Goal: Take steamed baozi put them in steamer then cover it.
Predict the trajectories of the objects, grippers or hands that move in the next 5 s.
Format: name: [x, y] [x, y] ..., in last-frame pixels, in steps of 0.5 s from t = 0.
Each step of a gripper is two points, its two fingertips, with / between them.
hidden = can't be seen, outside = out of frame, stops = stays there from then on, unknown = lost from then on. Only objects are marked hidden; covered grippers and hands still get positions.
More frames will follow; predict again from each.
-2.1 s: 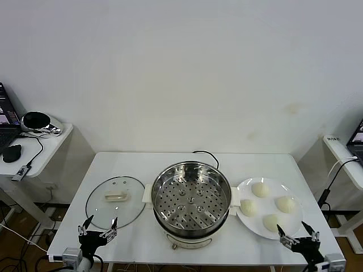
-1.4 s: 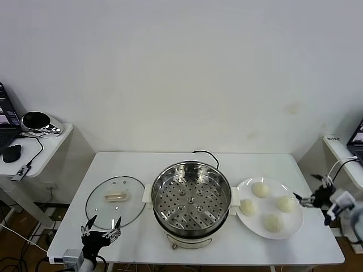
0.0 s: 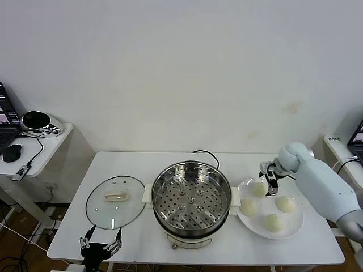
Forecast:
white baozi: [260, 190] [260, 190] [260, 189] [257, 180] [248, 166] [214, 150] [189, 161] [186, 174] [187, 181] stops
robot's left gripper: [97, 225]/[122, 228] [97, 226]/[122, 229] [98, 226]/[123, 229] [100, 227]/[125, 230] [100, 224]/[125, 227] [95, 220]/[122, 222] [92, 220]/[118, 221] [93, 218]/[119, 219] [93, 220]/[119, 220] [94, 220]/[120, 220] [96, 220]/[122, 221]
robot's right gripper: [261, 179]/[267, 197] [261, 181]/[267, 198] [262, 183]/[266, 196] [263, 180]/[266, 192] [247, 153]/[252, 166] [199, 147]/[211, 157] [182, 161]/[197, 165] [180, 175]/[195, 176] [181, 181]/[196, 181] [183, 179]/[200, 181] [183, 167]/[204, 173]

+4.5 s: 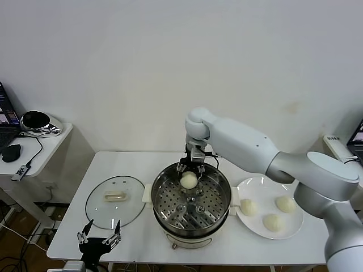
white baozi: [248, 207] [248, 207] [248, 207] [248, 207] [248, 207] [248, 207] [248, 207] [248, 207] [248, 206] [252, 193] [240, 171]
robot's left gripper: [94, 220]/[120, 220] [96, 220]/[122, 221] [99, 218]/[124, 220] [102, 219]/[127, 221] [103, 223]/[127, 225] [101, 227]/[125, 229] [102, 229]/[126, 230] [102, 230]/[126, 232] [103, 230]/[126, 232] [105, 227]/[128, 229] [102, 223]/[126, 225]
robot's right gripper: [183, 179]/[200, 181] [183, 167]/[204, 173] [215, 150]/[232, 168] [257, 166]/[262, 187] [263, 184]/[265, 204] [255, 194]/[257, 213] [251, 197]/[254, 216] [249, 200]/[252, 217] [250, 202]/[252, 214] [257, 190]/[259, 202] [242, 161]/[245, 174]

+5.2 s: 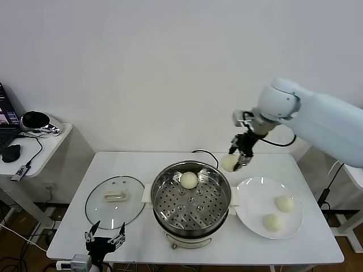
white baozi: [230, 163] [200, 174] [178, 185] [171, 195] [169, 198] stops
robot's left gripper: [101, 222]/[125, 223] [100, 217]/[124, 219] [99, 215]/[124, 216] [100, 215]/[125, 216] [101, 216]/[126, 217] [102, 217]/[126, 217] [104, 218]/[128, 219] [105, 223]/[129, 225] [105, 228]/[129, 230] [104, 232]/[128, 234] [101, 233]/[124, 235]
robot's right gripper: [228, 158]/[232, 171] [195, 168]/[200, 181] [176, 183]/[180, 196] [173, 190]/[176, 202] [170, 192]/[173, 205] [169, 187]/[174, 205] [193, 172]/[199, 192] [245, 174]/[253, 196] [268, 194]/[276, 215] [276, 209]/[284, 230] [276, 213]/[283, 234]

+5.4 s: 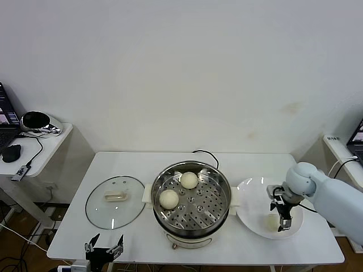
white baozi: [273, 223] [273, 223] [274, 221] [269, 203] [241, 179] [197, 171] [188, 189] [186, 205] [185, 218] stops
robot's left gripper: [100, 234]/[124, 235] [101, 235]/[124, 236] [101, 235]/[124, 236] [103, 233]/[126, 234] [99, 229]/[123, 230] [97, 225]/[121, 225] [96, 222]/[121, 222] [97, 221]/[122, 221] stops
robot's right gripper: [273, 212]/[280, 232] [271, 212]/[277, 232] [274, 216]/[277, 229] [275, 205]/[279, 217] [236, 157]/[241, 170] [191, 168]/[205, 178] [181, 188]/[197, 189] [179, 208]/[196, 206] [178, 220]/[195, 220] [175, 221]/[199, 222] [185, 191]/[209, 202]

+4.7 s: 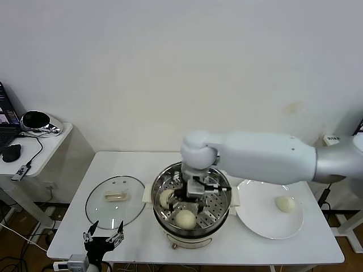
white baozi: [285, 204] [285, 204] [285, 204] [285, 204] [285, 204] [285, 204] [285, 204] [282, 200] [274, 186] [259, 179] [233, 183]
robot's left gripper: [99, 221]/[123, 221] [100, 220]/[124, 221] [102, 222]/[127, 223] [102, 224]/[126, 225] [102, 226]/[126, 227] [102, 227]/[126, 227] [102, 227]/[126, 228] [103, 227]/[127, 228] [105, 224]/[129, 226] [105, 218]/[129, 220] [104, 214]/[128, 216]
robot's right gripper: [174, 213]/[199, 216] [203, 175]/[223, 192] [256, 165]/[263, 186] [279, 176]/[283, 196] [282, 187]/[286, 206] [286, 194]/[291, 213] [286, 195]/[290, 213] [285, 196]/[288, 210] [288, 190]/[290, 203] [254, 168]/[258, 182] [222, 172]/[226, 186]

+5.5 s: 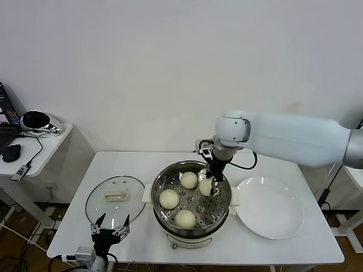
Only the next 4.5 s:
robot's left gripper: [106, 214]/[130, 215] [108, 214]/[132, 216] [110, 215]/[134, 217] [110, 217]/[133, 216] [98, 209]/[123, 210] [94, 197]/[116, 205] [106, 189]/[113, 202] [108, 183]/[111, 196] [107, 178]/[111, 192] [107, 173]/[113, 186]
robot's right gripper: [210, 182]/[214, 196] [211, 184]/[215, 201] [214, 170]/[217, 191] [229, 136]/[221, 157] [255, 131]/[236, 141] [304, 183]/[283, 180] [314, 204]/[292, 198] [317, 210]/[294, 204] [319, 216]/[295, 209] [318, 220]/[295, 213]

